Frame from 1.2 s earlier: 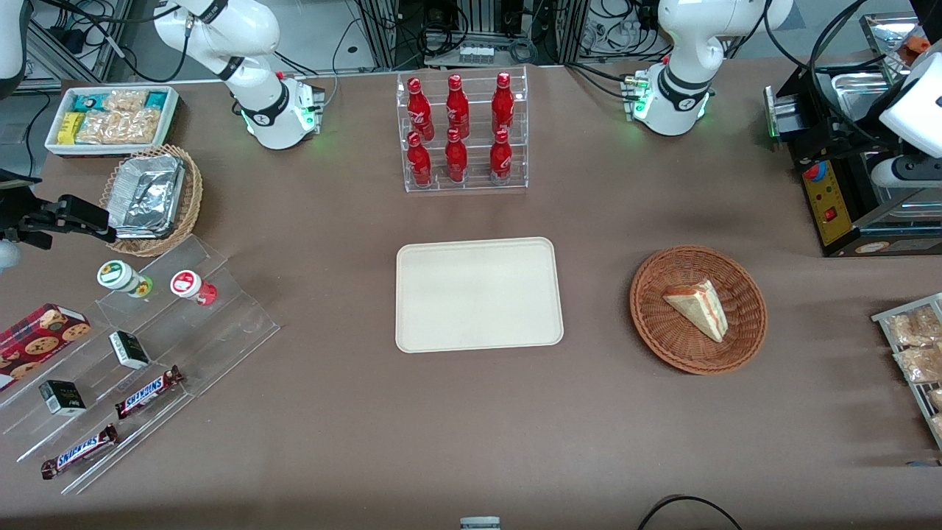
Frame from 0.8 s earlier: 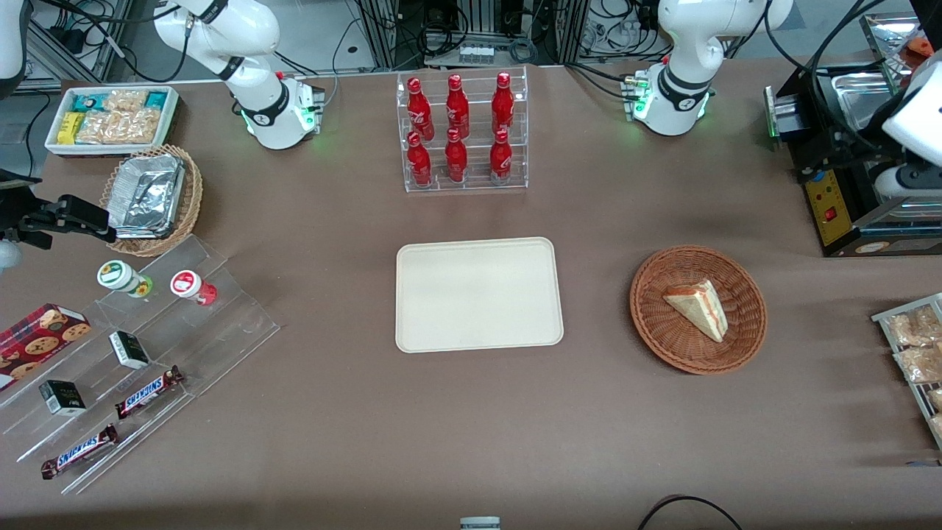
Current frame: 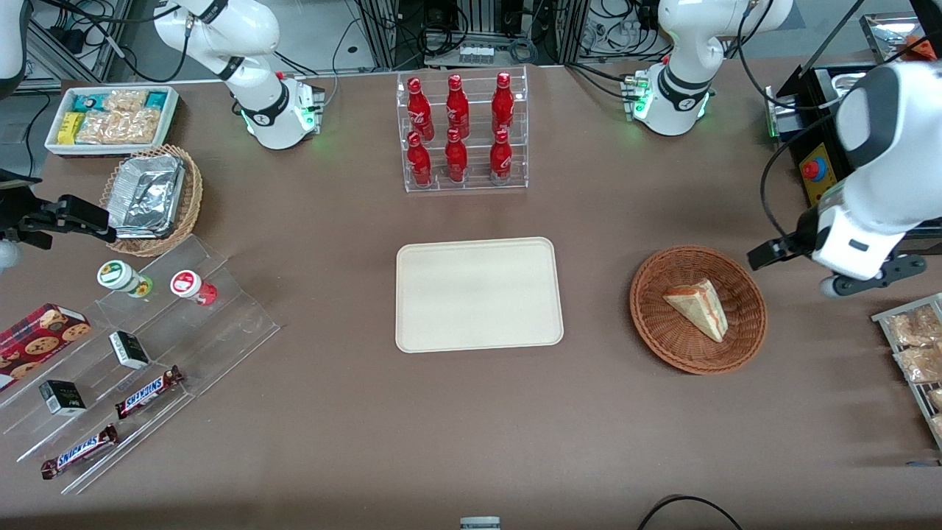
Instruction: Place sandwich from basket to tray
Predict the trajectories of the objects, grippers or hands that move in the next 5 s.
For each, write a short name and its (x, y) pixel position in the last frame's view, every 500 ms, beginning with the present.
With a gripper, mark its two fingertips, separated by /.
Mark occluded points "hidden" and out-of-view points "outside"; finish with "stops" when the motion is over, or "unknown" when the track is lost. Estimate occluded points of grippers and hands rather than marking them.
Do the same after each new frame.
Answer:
triangular sandwich: (699, 308) (699, 308) (699, 308) (699, 308) (699, 308) (699, 308) (692, 308) (673, 304) (605, 306) (522, 302) (483, 295)
gripper: (754, 264)/(802, 248) (726, 283)/(762, 259) (711, 301)/(740, 275) (700, 308)/(729, 282) (691, 306)/(719, 282) (689, 305)/(713, 284) (701, 297)/(710, 290) (689, 282)/(696, 278) (603, 280)/(611, 278) (512, 276)/(519, 275) (471, 271)/(477, 271)

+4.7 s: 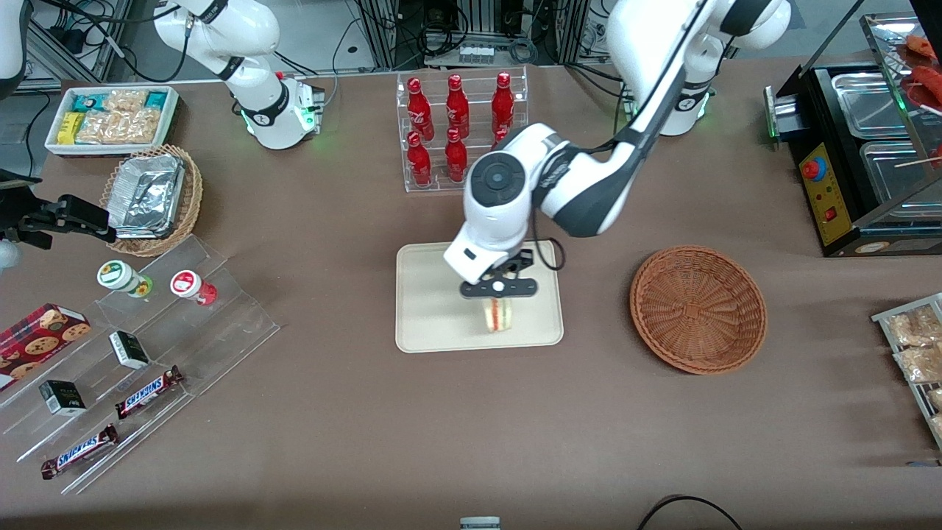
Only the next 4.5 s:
triangular sandwich: (497, 300) (477, 293) stops
gripper: (494, 276)/(501, 275) (469, 270)/(476, 270) (472, 272)/(478, 272) (465, 275)/(484, 275) (467, 281)/(512, 275) (558, 266)/(609, 249) (664, 230)/(721, 215) (736, 200)/(796, 189) (788, 197)/(848, 191) (823, 195)/(884, 191)

